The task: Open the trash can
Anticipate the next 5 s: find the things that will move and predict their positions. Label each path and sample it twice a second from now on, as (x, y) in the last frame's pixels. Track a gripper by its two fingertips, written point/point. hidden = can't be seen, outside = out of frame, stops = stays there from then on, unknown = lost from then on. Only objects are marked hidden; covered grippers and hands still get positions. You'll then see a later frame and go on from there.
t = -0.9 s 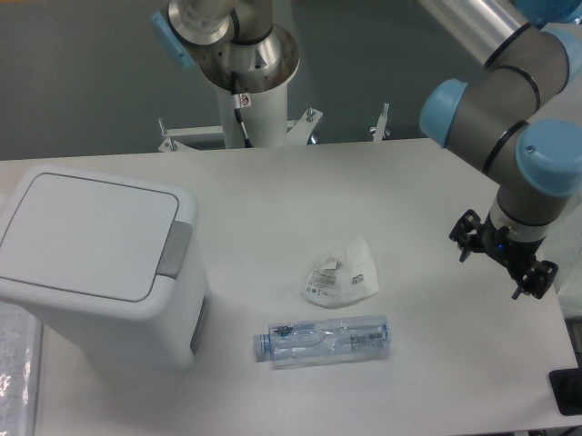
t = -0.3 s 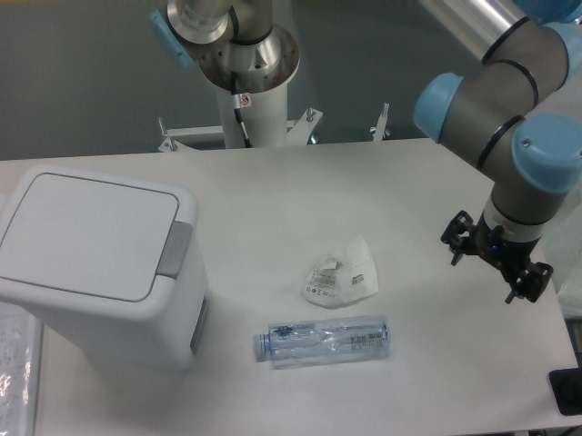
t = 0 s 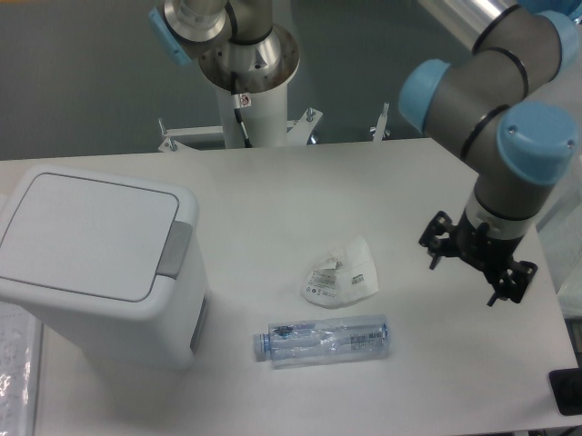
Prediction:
white trash can lid: (88, 236) (88, 236) (88, 236) (88, 236) (88, 236) (88, 236) (36, 206) (9, 191) stops
gripper: (488, 299)/(434, 265) (429, 301)/(367, 275) (340, 289)/(277, 266) (309, 282)/(242, 259) (280, 296)/(210, 271) (248, 285)/(183, 259) (235, 287)/(172, 261) (236, 288)/(172, 261) (308, 287)/(239, 263) (411, 287)/(345, 268) (449, 296)/(391, 273)

